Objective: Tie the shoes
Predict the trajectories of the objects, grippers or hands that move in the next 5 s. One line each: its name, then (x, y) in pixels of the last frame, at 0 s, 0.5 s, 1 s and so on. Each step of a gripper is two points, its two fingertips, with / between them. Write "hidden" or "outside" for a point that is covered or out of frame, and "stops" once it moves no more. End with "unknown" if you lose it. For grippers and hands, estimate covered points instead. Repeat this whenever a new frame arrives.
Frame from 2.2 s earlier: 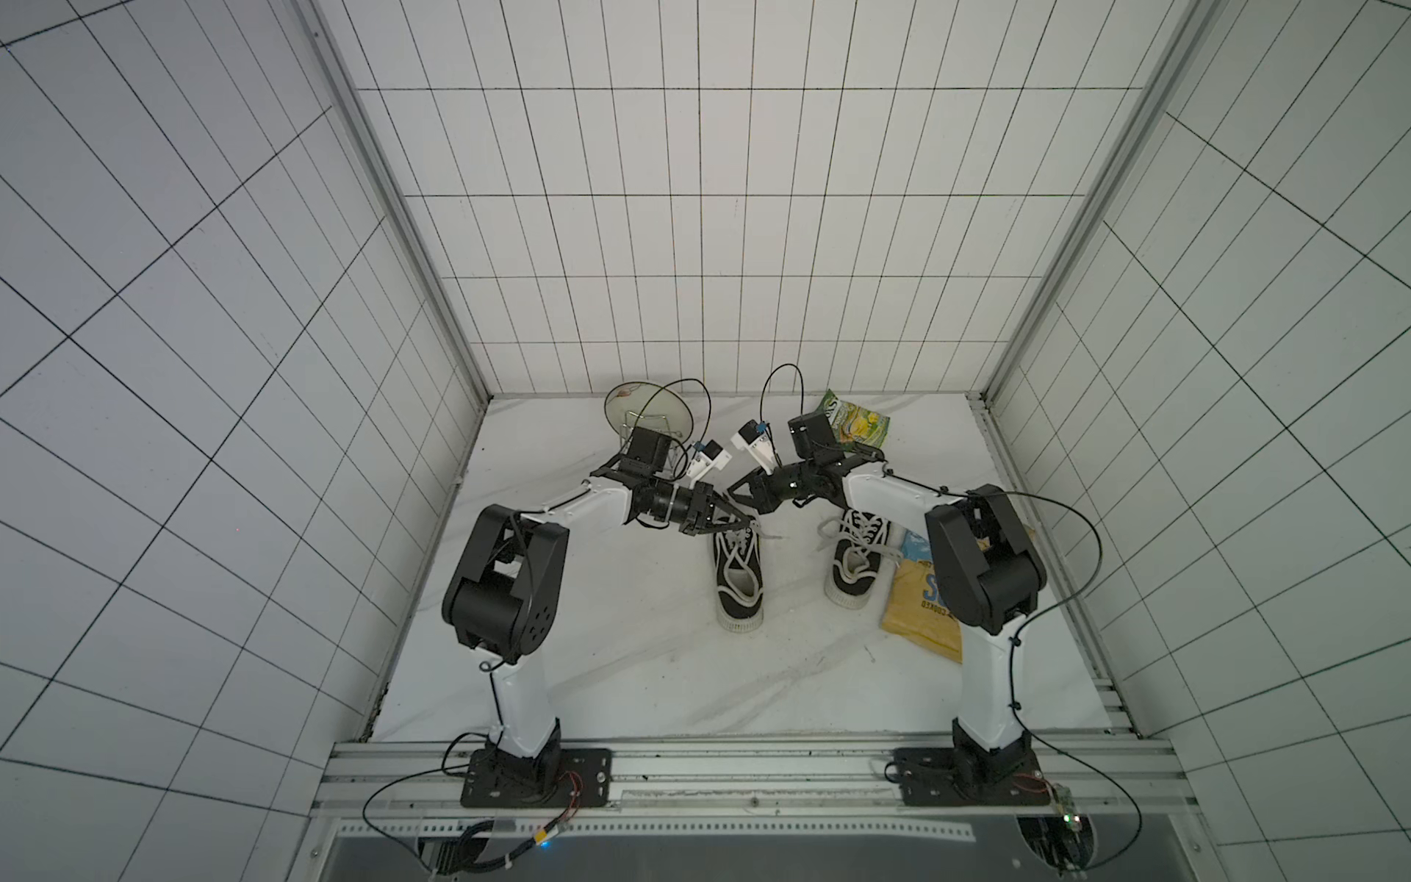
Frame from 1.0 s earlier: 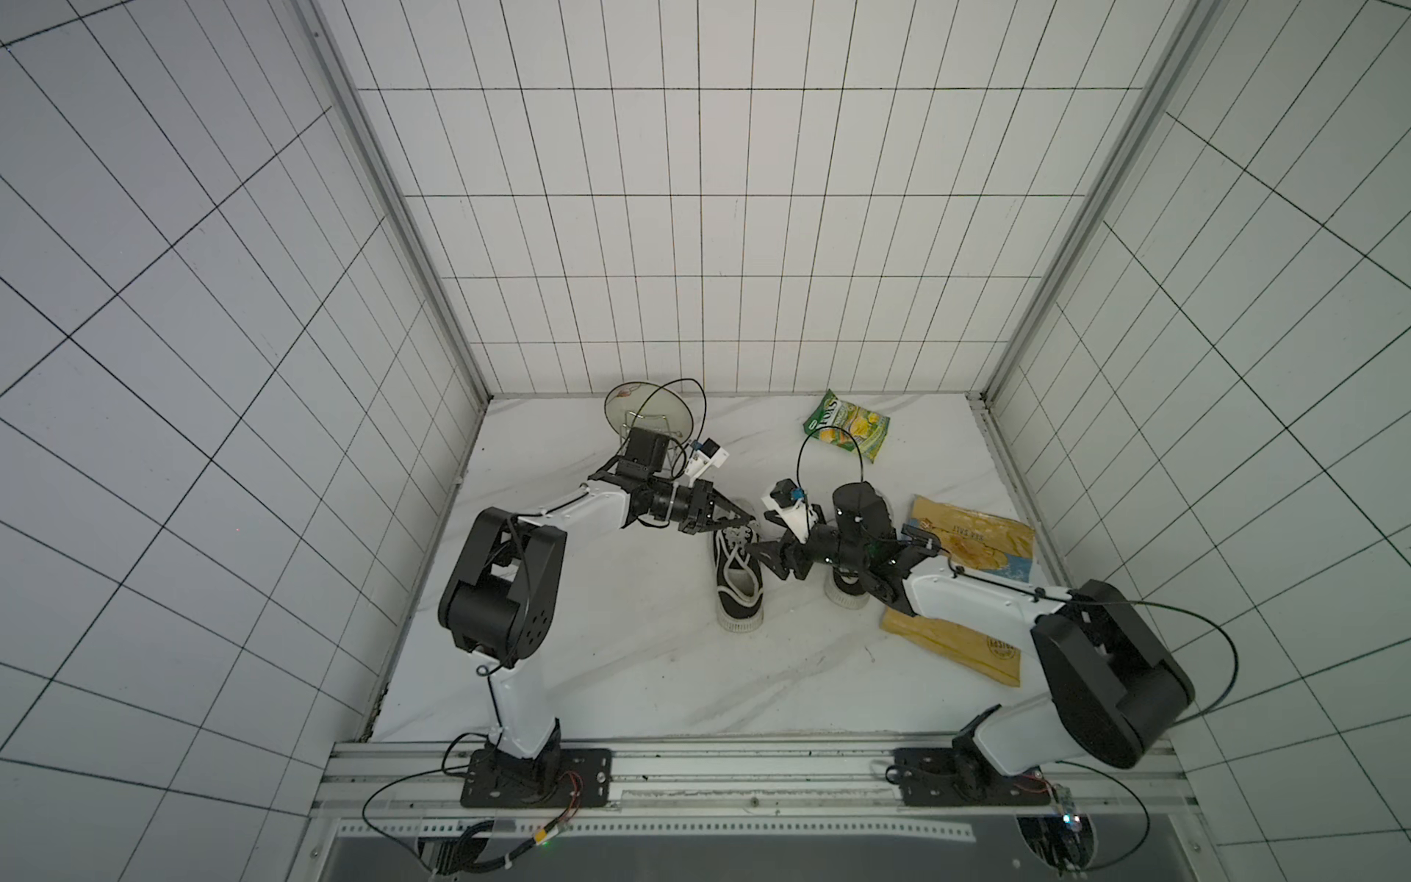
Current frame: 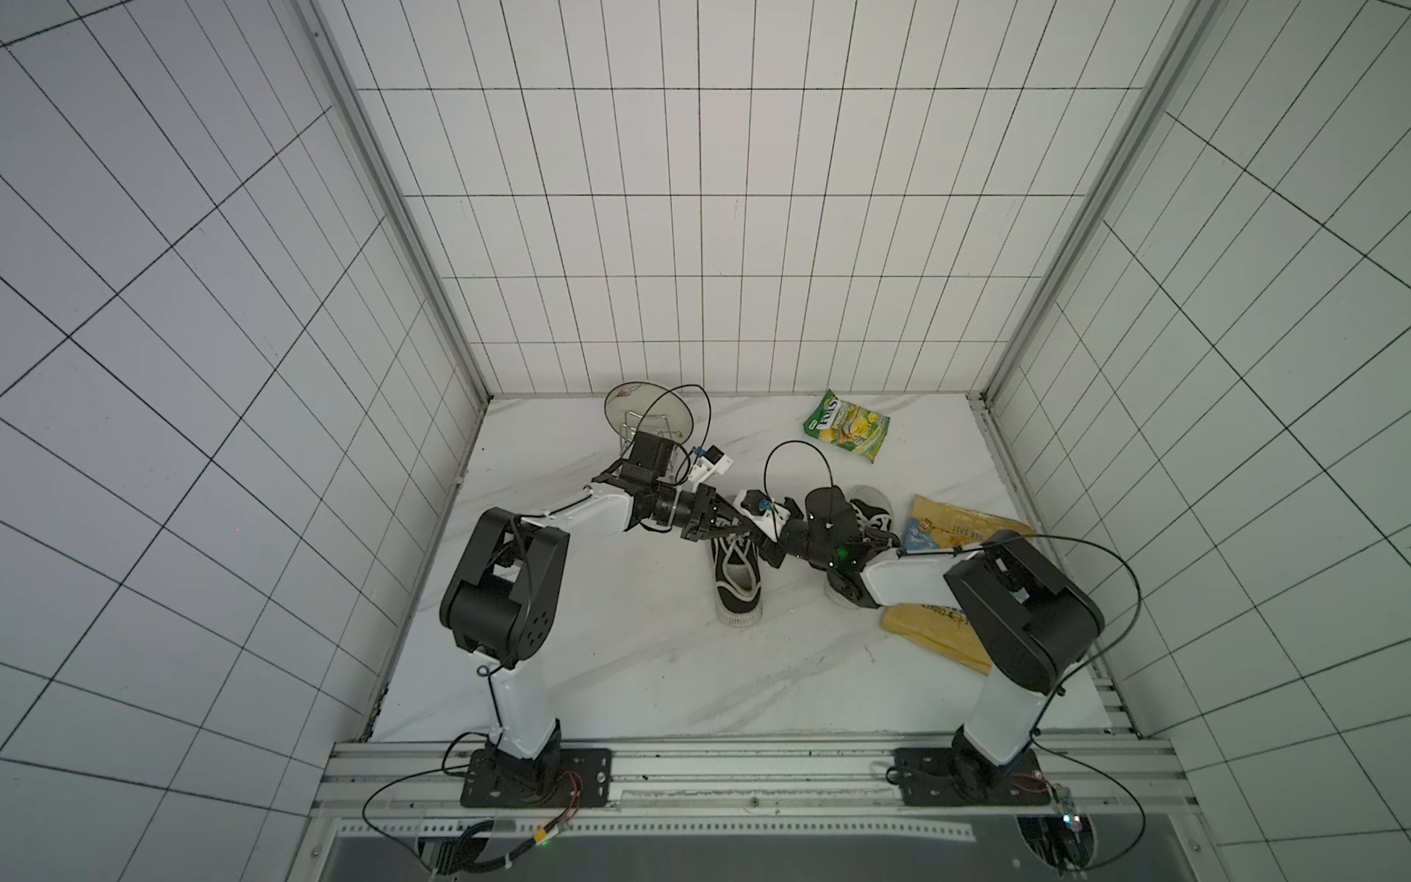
robot's left gripper: (751, 529)/(752, 528) (722, 524)/(728, 520) (682, 495)/(704, 498) (728, 515)/(736, 521) (728, 519)/(734, 524) (723, 509)/(724, 509) (724, 505)/(725, 505) (722, 504)/(722, 505) (722, 504)/(722, 504) (690, 501)/(690, 501) (626, 546)/(627, 545)
robot's right gripper: (731, 523)/(739, 510) (733, 519)/(734, 517) (739, 508)/(741, 507) (737, 508)/(738, 508) (737, 510)/(739, 510) (748, 508)/(753, 508) (746, 520)/(751, 519) (749, 521)/(753, 519) (745, 525)/(749, 523) (763, 508)/(764, 507) (834, 505)/(836, 504)

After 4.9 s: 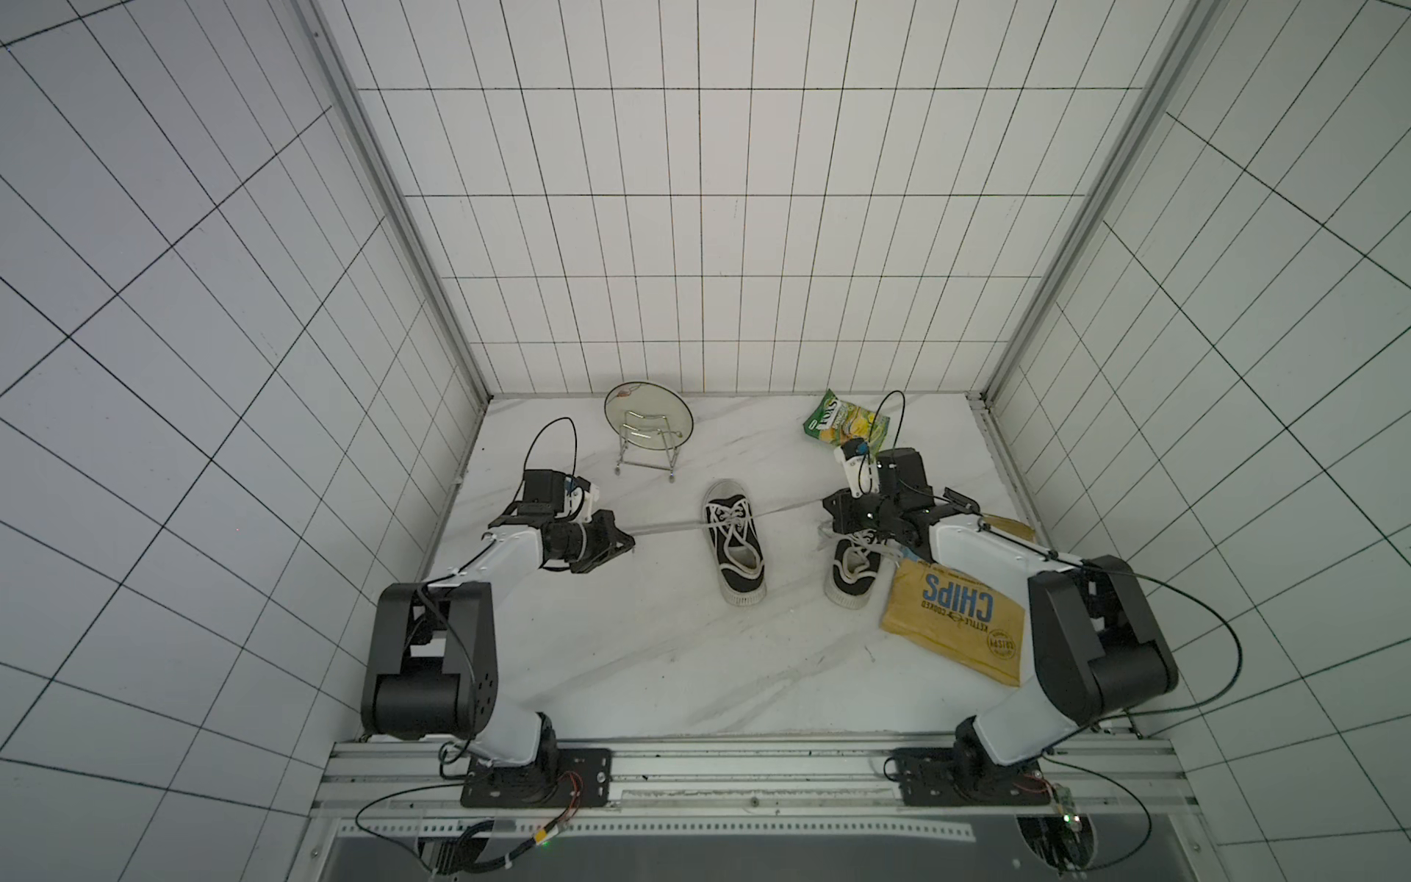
robot's left gripper: (632, 544)/(633, 544) (594, 566)/(594, 566) (634, 572)/(663, 568) (661, 527)/(688, 544) (684, 529)/(700, 551) (701, 540)/(702, 540) (718, 533)/(718, 533) (719, 540)/(719, 540) (730, 533)/(730, 533) (731, 535)/(732, 535) (720, 527)/(734, 533)
robot's right gripper: (825, 502)/(826, 502) (850, 512)/(851, 512) (815, 491)/(816, 490) (799, 497)/(801, 497) (797, 501)/(798, 501) (799, 506)/(801, 506) (801, 482)/(802, 482) (719, 486)/(722, 486) (742, 479)/(761, 480) (728, 523)/(742, 526) (733, 524)/(733, 524)

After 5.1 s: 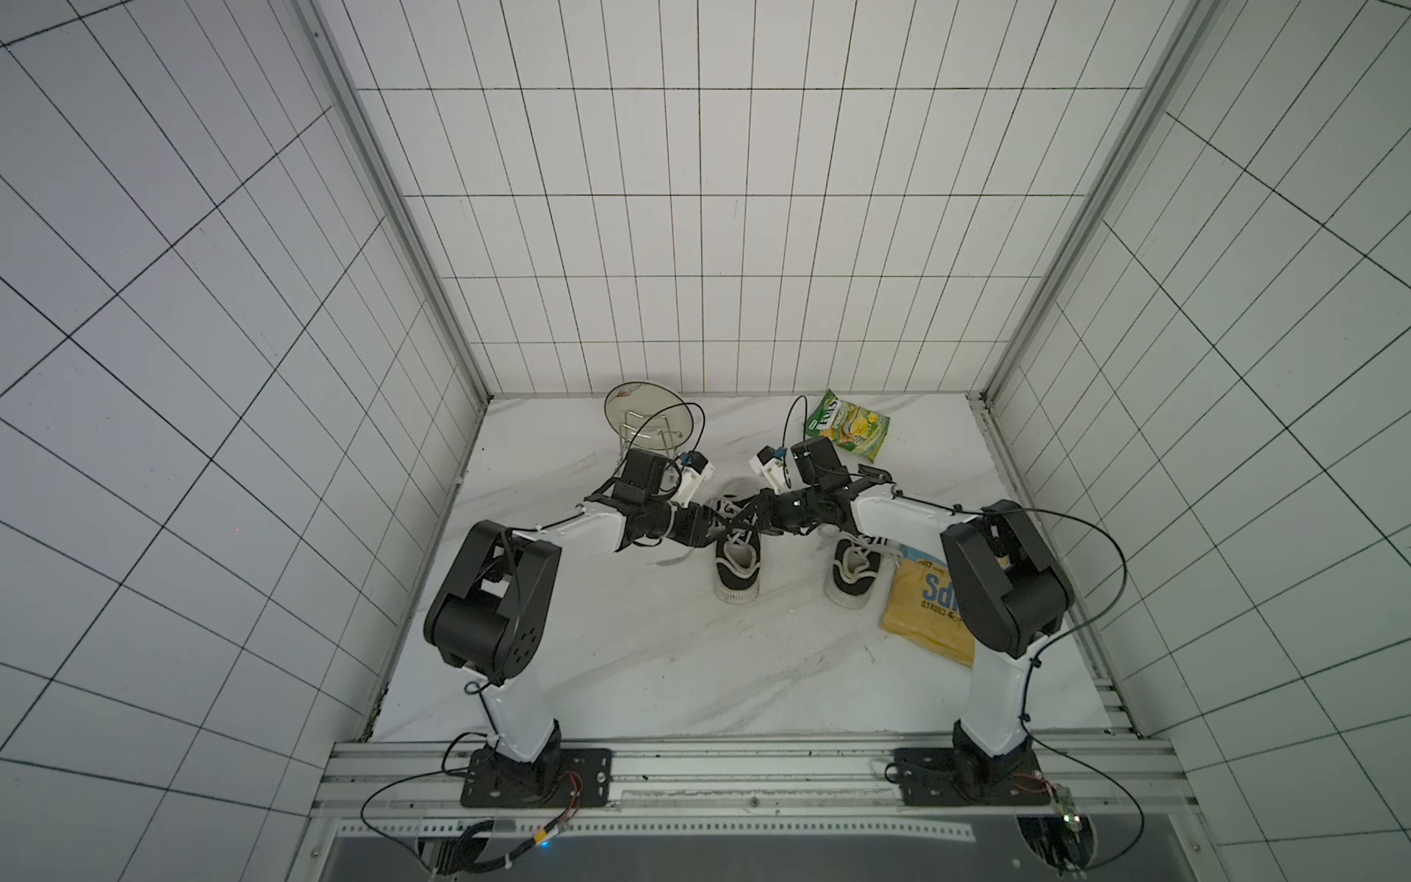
robot's left gripper: (712, 522)/(729, 528) (711, 481)/(729, 491) (721, 497)/(729, 502) (702, 486)/(702, 487) (702, 544)/(703, 545) (783, 575)/(795, 588) (705, 509)/(720, 516) (728, 506)/(736, 511) stops
robot's right gripper: (733, 523)/(734, 524) (735, 525)/(736, 526) (735, 525)/(736, 525) (735, 526)/(736, 526) (743, 517)/(744, 518) (741, 509)/(742, 510) (740, 509)/(740, 509) (739, 510)/(740, 510) (739, 510)/(741, 511) (735, 524)/(745, 519) (730, 553)/(734, 550)

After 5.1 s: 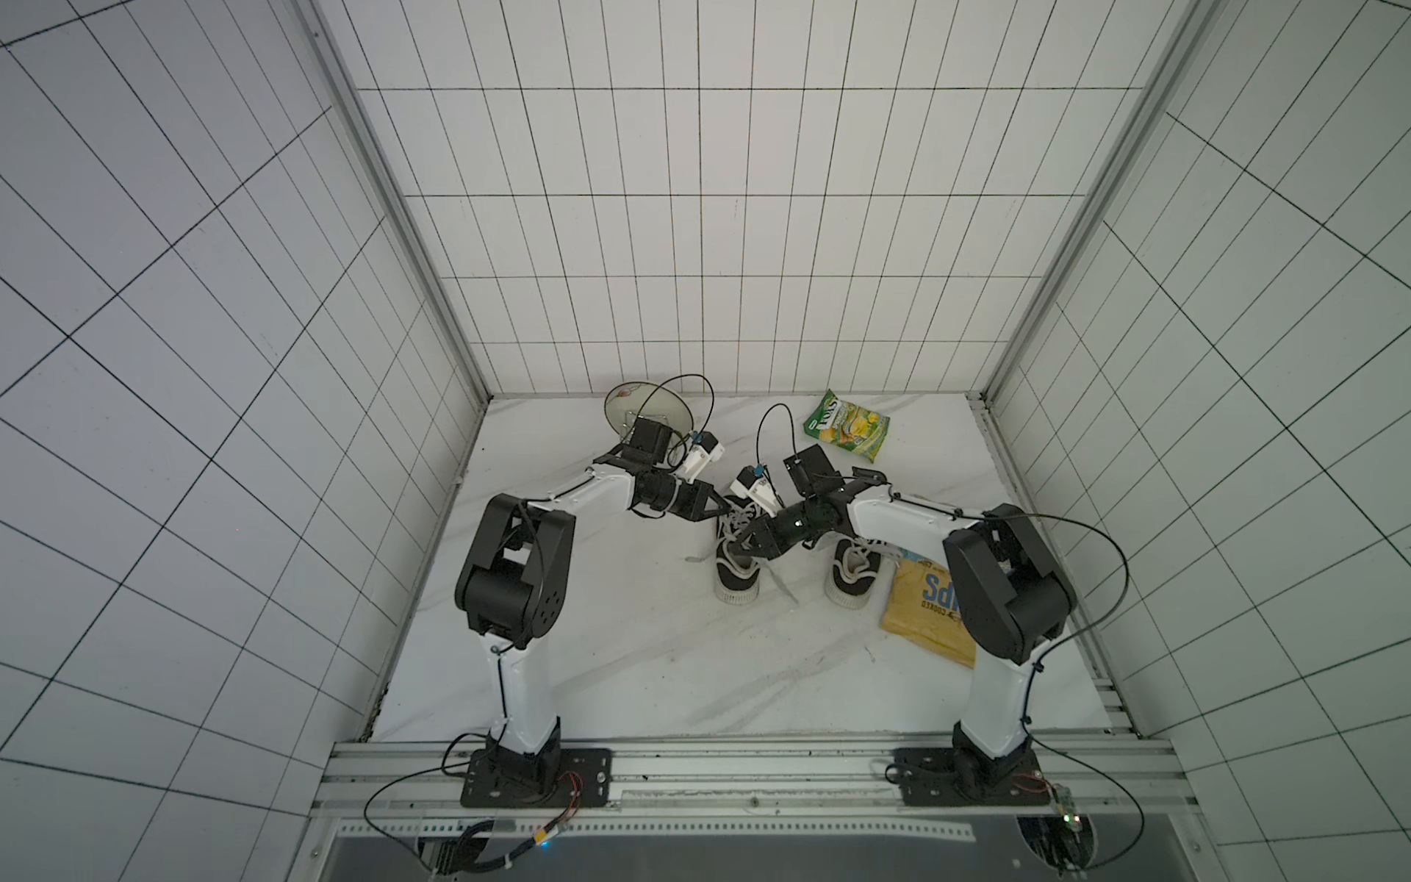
robot's left gripper: (728, 510)/(729, 510) (728, 510)/(728, 510) (726, 525)/(726, 525) (722, 523)/(723, 523) (721, 523)/(722, 523) (720, 522)/(720, 522) (719, 521)/(720, 521) (720, 521)/(720, 521) (721, 520)/(721, 520) (714, 523)/(725, 523) (693, 512)/(696, 511)
robot's right gripper: (732, 551)/(733, 550) (755, 538)/(757, 538) (759, 540)/(760, 540) (769, 541)/(789, 535) (769, 529)/(786, 524) (752, 544)/(760, 538) (750, 547)/(756, 542) (747, 552)/(749, 550) (752, 536)/(753, 536) stops

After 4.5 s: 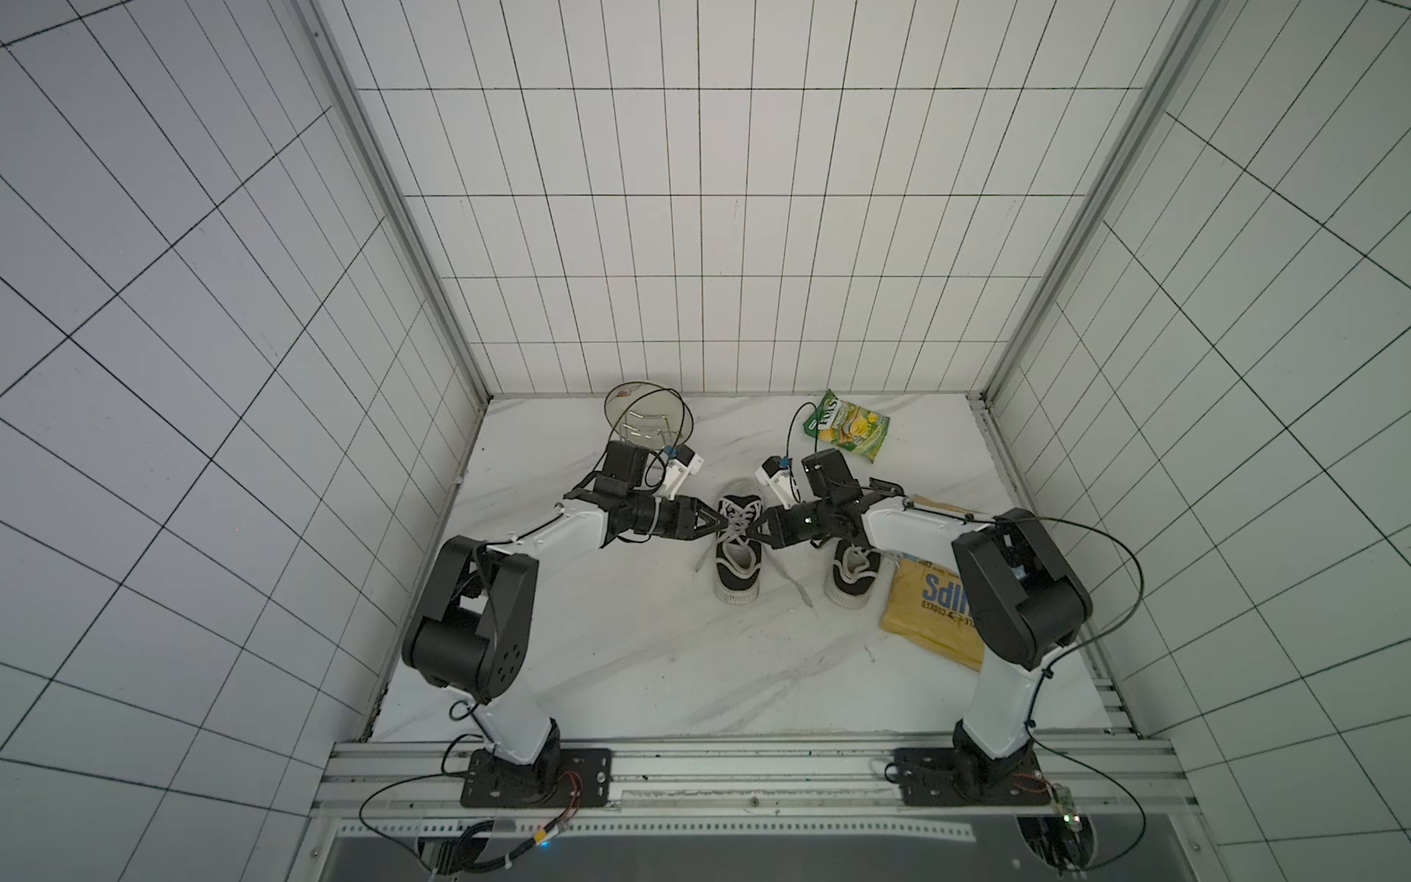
robot's left gripper: (714, 523)/(725, 523) (693, 512)/(696, 511) (722, 517)/(722, 517) (735, 525)/(735, 525) (739, 518)/(739, 517) (744, 518)/(745, 517) (740, 525)/(741, 524) stops
robot's right gripper: (746, 533)/(747, 533) (745, 532)/(746, 531) (745, 529)/(746, 529) (744, 526)/(745, 526) (744, 524)/(745, 524) (744, 525)/(745, 524) (744, 523)/(745, 523) (742, 521)/(743, 521) (741, 521)/(743, 521) (749, 521)/(758, 520) (745, 508)/(763, 506)

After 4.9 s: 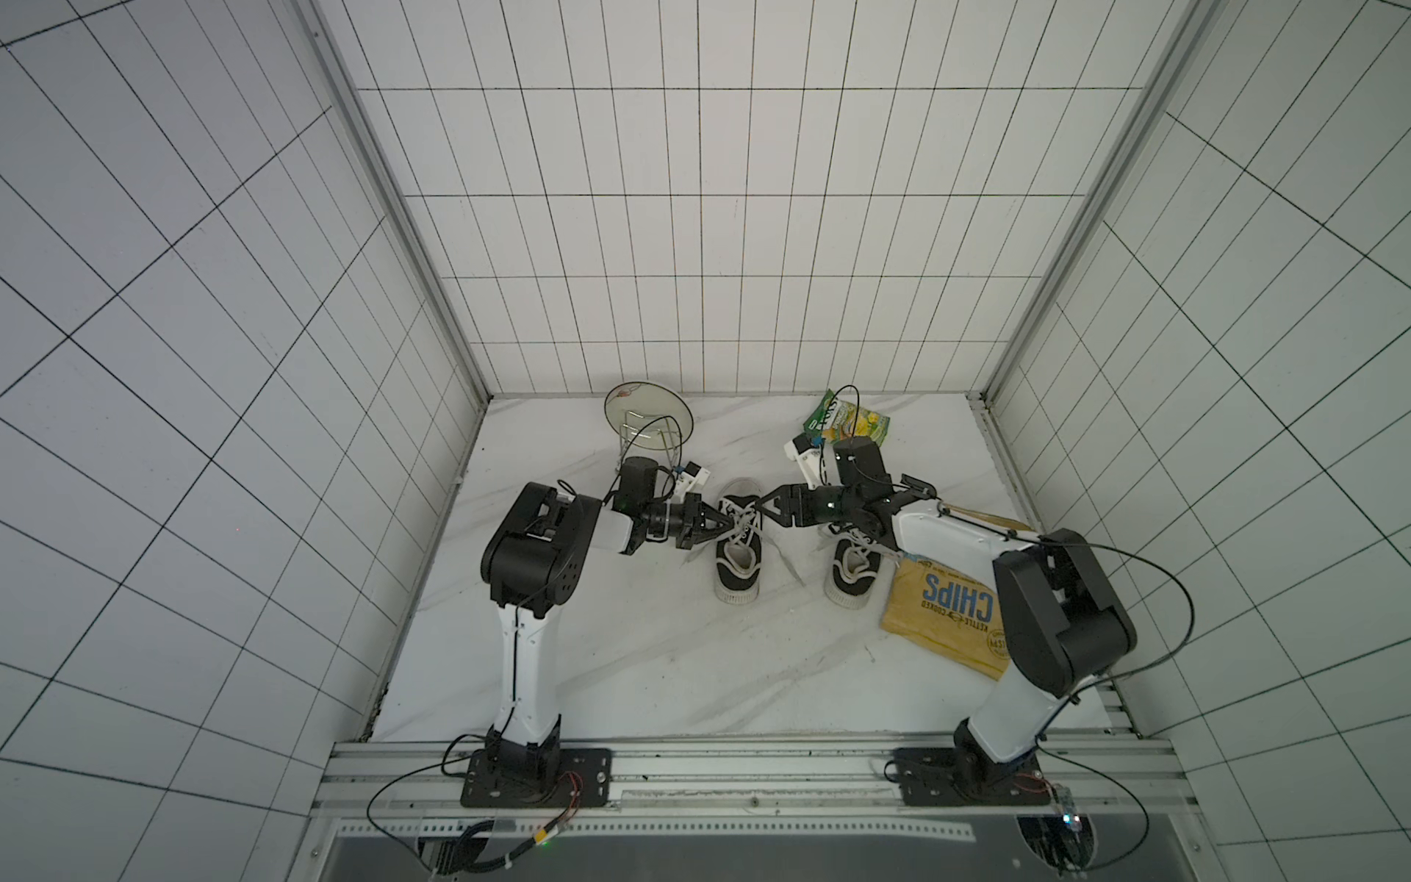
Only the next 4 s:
robot's left gripper: (737, 527)/(737, 527) (737, 527)/(737, 527) (704, 528)/(704, 528) (673, 535)/(673, 535) (639, 503)/(672, 492) (503, 525)/(551, 500) (541, 505)/(590, 497) (535, 504)/(585, 494) unknown
robot's right gripper: (755, 506)/(773, 504) (744, 516)/(747, 516) (766, 520)/(767, 520) (778, 529)/(779, 529) (781, 487)/(818, 479) (948, 498)/(996, 518) (923, 525)/(974, 533) (912, 513)/(962, 517) unknown

